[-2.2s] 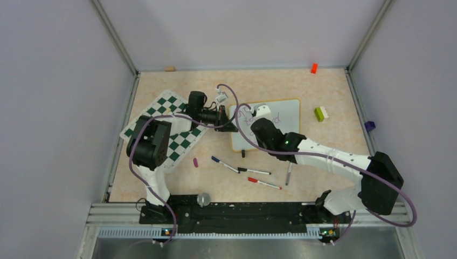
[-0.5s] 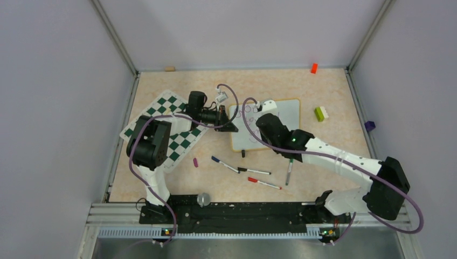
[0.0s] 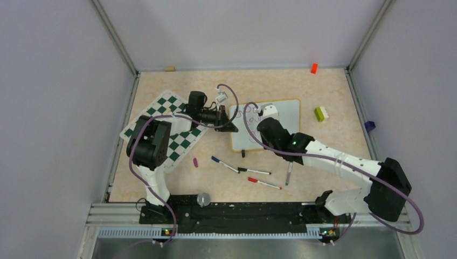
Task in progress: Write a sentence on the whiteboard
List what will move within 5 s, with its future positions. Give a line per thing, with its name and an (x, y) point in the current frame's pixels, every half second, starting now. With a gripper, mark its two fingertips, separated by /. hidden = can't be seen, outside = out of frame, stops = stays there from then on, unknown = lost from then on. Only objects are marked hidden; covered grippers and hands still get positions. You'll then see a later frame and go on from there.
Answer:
robot's right gripper: (266, 136)/(267, 136) (266, 137)/(268, 136) (269, 136)/(270, 135) (269, 134)/(271, 134) (268, 134)/(269, 133) (268, 139)/(270, 138) (272, 137)/(273, 136) (276, 130)/(278, 130) (274, 133)/(276, 132) (274, 133)/(275, 132) (272, 138)/(274, 138)

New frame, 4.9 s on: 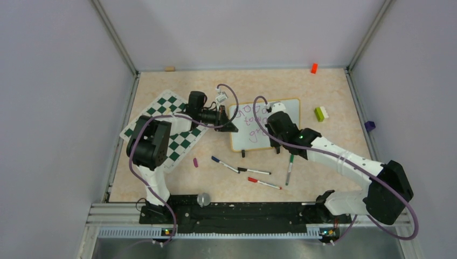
robot's right gripper: (272, 137)/(273, 136) (275, 135)/(276, 135) (274, 133)/(276, 133) (276, 136)/(278, 136) (276, 132)/(278, 132) (277, 132)/(279, 132) (280, 131)/(281, 131) (278, 127)/(280, 126) (277, 127)/(278, 126) (276, 128)/(278, 127) (278, 136)/(279, 135)

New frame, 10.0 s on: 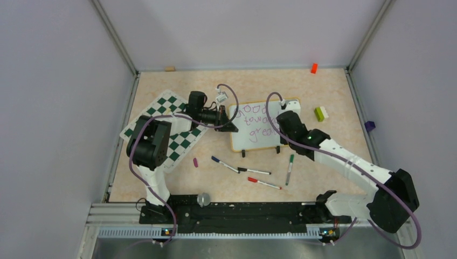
robot's right gripper: (285, 134)/(286, 133) (288, 133)/(289, 133) (287, 132)/(289, 132) (285, 131)/(287, 131) (284, 132)/(286, 132) (286, 137)/(288, 136) (290, 132)/(292, 132) (291, 128)/(293, 128) (295, 134)/(296, 134) stops

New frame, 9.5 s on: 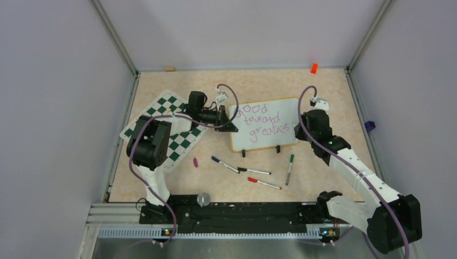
robot's left gripper: (238, 130)/(238, 130) (238, 130)/(238, 130) (238, 130)/(238, 130) (238, 130)/(238, 130) (238, 130)/(238, 130) (238, 130)/(238, 130) (237, 131)/(238, 134) (230, 131)/(236, 140) (204, 126)/(219, 128) (178, 148)/(192, 139) (188, 162)/(201, 156)

